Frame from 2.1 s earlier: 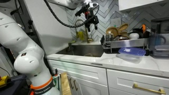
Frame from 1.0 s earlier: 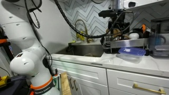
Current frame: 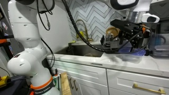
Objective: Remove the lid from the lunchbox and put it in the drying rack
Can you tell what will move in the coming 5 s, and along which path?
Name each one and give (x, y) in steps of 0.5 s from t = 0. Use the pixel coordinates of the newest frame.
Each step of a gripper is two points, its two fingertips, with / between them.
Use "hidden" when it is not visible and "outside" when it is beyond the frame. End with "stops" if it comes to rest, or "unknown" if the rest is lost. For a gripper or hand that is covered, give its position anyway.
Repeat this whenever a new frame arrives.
blue plastic lid: (132, 51) (132, 51) (132, 51) (132, 51) (132, 51) (131, 50) (132, 50) (131, 51) (129, 51) (129, 47) (128, 42)
clear plastic lunchbox: (131, 56) (131, 56) (131, 56) (131, 56) (131, 56) (131, 55) (131, 55) (130, 55) (129, 55) (134, 58) (142, 61)
gripper: (131, 52)/(121, 45) (134, 55)/(124, 47) (138, 58)/(128, 49) (142, 60)/(133, 50) (142, 58)/(136, 52) (141, 55)/(139, 53) (142, 54)/(140, 52) (143, 54)/(140, 51) (141, 53)/(141, 53) (137, 44)/(137, 44) (134, 32)/(134, 32)

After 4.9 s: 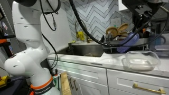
blue plastic lid: (128, 42) (126, 41) (124, 40) (121, 37) (116, 35) (106, 36) (105, 35) stops
gripper: (134, 33)/(134, 32) (133, 34)/(133, 34) (129, 31)/(129, 31) (129, 30)/(129, 30) (123, 28)/(123, 28) (113, 29)/(114, 29) (112, 28)/(112, 28) (111, 30)/(111, 30) (109, 31)/(109, 31) stops

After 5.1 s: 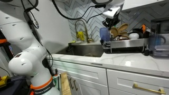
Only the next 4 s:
blue plastic lid: (105, 34) (106, 32) (104, 33) (105, 34) (106, 37) (105, 39) (103, 41) stops
gripper: (109, 30)/(109, 30) (108, 28)/(109, 28) (107, 30)/(107, 30) (107, 31)/(107, 31) (107, 32)/(107, 33) (104, 34)/(108, 34) (101, 31)/(111, 30) (98, 24)/(107, 22) (96, 19)/(102, 18)

